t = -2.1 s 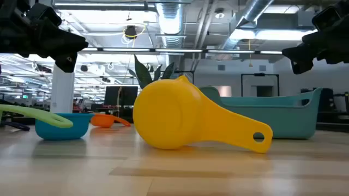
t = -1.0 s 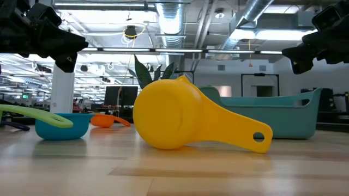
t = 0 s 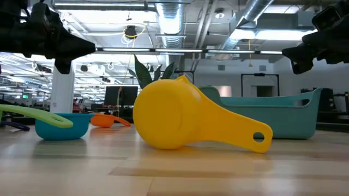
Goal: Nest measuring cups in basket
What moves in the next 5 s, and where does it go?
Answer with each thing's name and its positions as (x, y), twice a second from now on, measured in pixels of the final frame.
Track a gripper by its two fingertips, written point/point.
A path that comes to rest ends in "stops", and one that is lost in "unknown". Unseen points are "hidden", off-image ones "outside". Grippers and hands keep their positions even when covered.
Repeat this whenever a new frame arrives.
robot's left gripper: (95, 50)/(94, 48) (90, 48)/(88, 45) (92, 48)/(91, 46) (95, 44)/(96, 43) (95, 35)/(95, 34) (96, 39)/(96, 37) outside (143, 17)/(142, 15) (192, 26)/(191, 24) (188, 70)/(187, 69) (183, 85)/(183, 85)
robot's right gripper: (304, 38)/(283, 52) (303, 37)/(282, 50) (311, 6)/(286, 26) (303, 5)/(282, 18) (311, 0)/(287, 13) (310, 5)/(285, 23) outside/(283, 5) outside/(279, 11) (294, 15)/(277, 31) (304, 30)/(283, 46) (313, 28)/(289, 45)

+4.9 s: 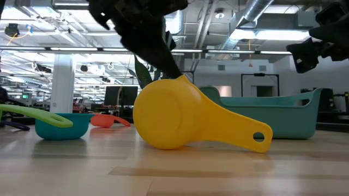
yellow measuring cup: (191, 116) (184, 111) (162, 131) (155, 131) stops
robot's left gripper: (182, 80)/(182, 80) (179, 61)/(179, 61) (153, 67)/(153, 67) (0, 68)/(0, 68) outside outside outside outside outside outside outside
robot's right gripper: (312, 29)/(288, 46) (318, 26)/(291, 44) stops

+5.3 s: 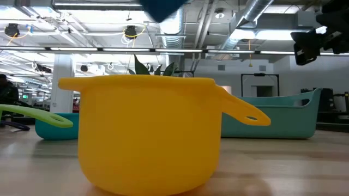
yellow measuring cup: (155, 131) (155, 131) (155, 131) (100, 126) (59, 121) stops
blue measuring cup: (162, 1) (250, 12) (260, 53) (259, 91) (251, 116) (255, 124) (262, 125) (262, 125) (262, 125) (262, 124) (270, 105)
robot's left gripper: (171, 3)/(171, 3) (257, 18)/(257, 18) (280, 60)/(280, 60) (255, 107)/(255, 107) (258, 105)/(256, 108) (258, 55)/(254, 61) (147, 35)/(138, 37) (115, 52)/(111, 53) (123, 55)/(122, 52) stops
robot's right gripper: (320, 13)/(292, 32) (321, 11)/(292, 30) (321, 23)/(293, 41) (321, 25)/(293, 43) (322, 26)/(293, 44) (325, 25)/(295, 43) outside outside (282, 32)/(245, 51) (299, 84)/(248, 98) (273, 122)/(241, 123)

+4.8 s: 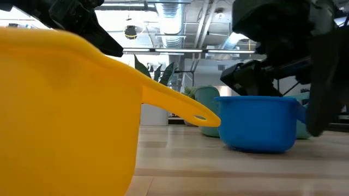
blue measuring cup: (262, 122) (282, 79) (302, 36) hidden hidden hidden hidden hidden hidden hidden hidden
robot's left gripper: (123, 55)/(122, 52) (122, 55)/(122, 52) (122, 56)/(122, 51) (122, 56)/(122, 52) (122, 56)/(122, 52) (122, 56)/(122, 52) (122, 56)/(122, 52) (122, 56)/(122, 52) (117, 60)/(114, 54) (111, 67)/(110, 63) (76, 82)/(75, 81)
robot's right gripper: (307, 124)/(253, 129) (266, 83)/(262, 84) outside outside outside outside outside outside outside outside/(132, 7) (255, 34)/(245, 36)

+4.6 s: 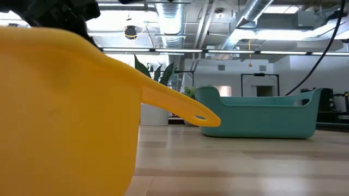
robot's left gripper: (110, 68)/(107, 63) (69, 85)/(69, 85) (53, 123)/(53, 123) (87, 84)/(87, 84) (100, 97)/(100, 97) (96, 124)/(96, 124) (63, 105)/(63, 105) outside outside outside outside
robot's right gripper: outside (288, 30)/(279, 32) outside outside outside outside outside outside outside outside outside

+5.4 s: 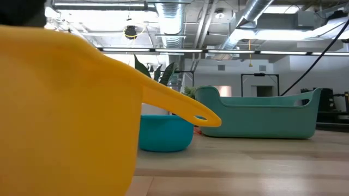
yellow measuring cup: (57, 120) (98, 112) (106, 114) (106, 114) (162, 112) (238, 112) (294, 122) stops
teal measuring cup: (164, 133) hidden (214, 132) (214, 132) hidden hidden hidden hidden hidden hidden hidden
robot's left gripper: outside (90, 98)/(90, 98) outside outside outside (119, 141)/(119, 141) outside (13, 86)/(13, 86) (18, 93)/(18, 93) (23, 91)/(23, 91) (25, 90)/(25, 90)

